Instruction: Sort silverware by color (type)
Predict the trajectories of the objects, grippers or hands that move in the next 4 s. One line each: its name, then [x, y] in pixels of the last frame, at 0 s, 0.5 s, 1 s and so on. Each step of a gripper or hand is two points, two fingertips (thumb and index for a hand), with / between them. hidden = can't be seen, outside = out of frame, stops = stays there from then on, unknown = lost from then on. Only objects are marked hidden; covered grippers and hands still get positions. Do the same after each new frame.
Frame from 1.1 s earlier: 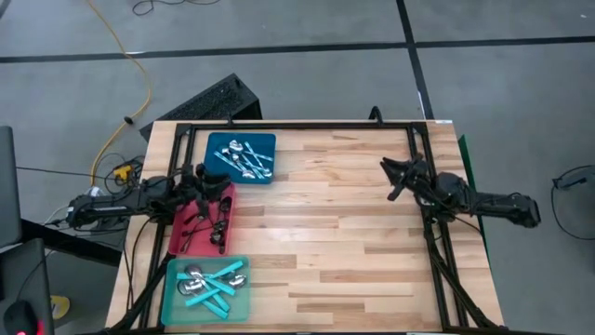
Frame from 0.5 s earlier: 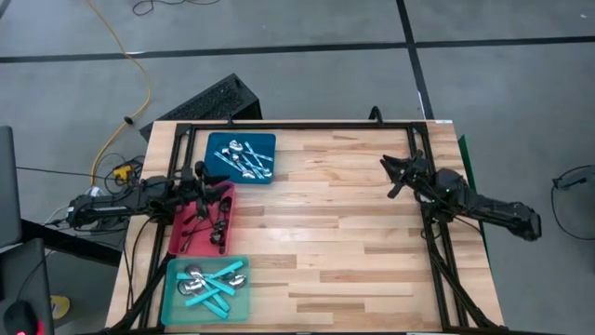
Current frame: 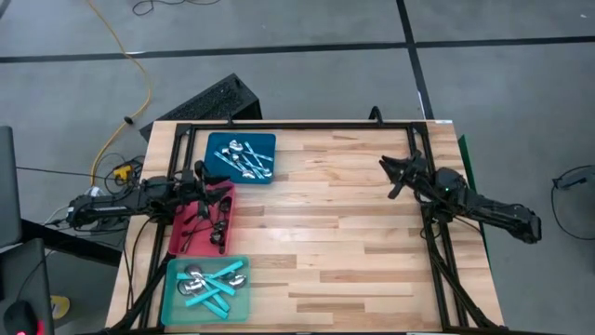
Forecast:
human hand: outside outside outside outside outside [6, 333]/[20, 305] [3, 331]/[15, 304] [0, 331]/[8, 305] [0, 331]/[9, 306]
robot's right gripper: [379, 160]/[381, 157] [372, 172]/[374, 168] [370, 176]/[372, 172] stops

